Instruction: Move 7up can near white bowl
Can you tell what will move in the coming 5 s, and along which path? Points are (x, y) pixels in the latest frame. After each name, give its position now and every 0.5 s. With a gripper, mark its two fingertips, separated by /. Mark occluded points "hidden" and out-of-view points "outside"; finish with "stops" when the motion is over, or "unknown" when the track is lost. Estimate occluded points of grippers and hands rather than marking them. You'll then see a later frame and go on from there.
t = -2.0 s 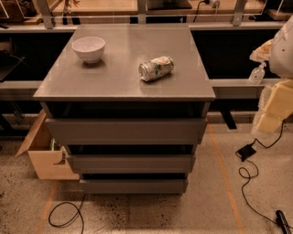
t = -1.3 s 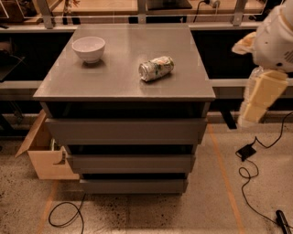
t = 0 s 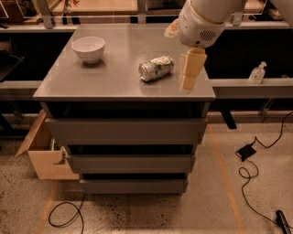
7up can: (157, 69) (157, 69) (157, 69) (157, 69) (157, 69) (156, 68) (156, 68) (154, 67) (153, 67) (150, 62) (143, 48)
robot gripper: (186, 90)/(166, 35) (178, 90)/(158, 35) (170, 83)/(150, 32) (166, 79)/(146, 32) (163, 81)/(145, 40) (161, 82)/(145, 48) (157, 81)/(146, 59) (155, 79)/(147, 61) (154, 78)/(147, 61) (150, 73)/(144, 56) (141, 60)/(137, 43)

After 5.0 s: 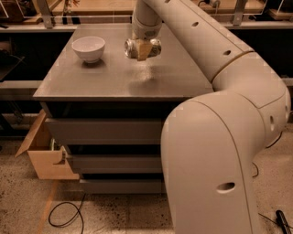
7up can: (143, 48) (141, 50) (133, 49) (125, 48) (120, 50) (116, 52) (113, 53) (112, 54) (110, 56) (108, 58) (108, 58)
white bowl: (89, 49) (89, 49) (89, 49) (89, 49) (89, 49) (89, 49) (88, 49) (87, 49) (85, 48) stops
robot gripper: (141, 60)/(137, 43) (140, 61)/(136, 44) (132, 61)/(128, 43) (124, 60)/(119, 43) (120, 62)/(114, 45) (116, 63)/(108, 46) (114, 64)/(106, 48) (114, 65)/(105, 48) (117, 69)/(100, 41) (120, 73)/(94, 33) (120, 74)/(94, 33)

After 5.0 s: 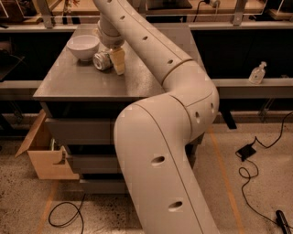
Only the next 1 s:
robot gripper: (120, 74)/(94, 33) (131, 70)/(108, 27) (142, 66)/(122, 22)

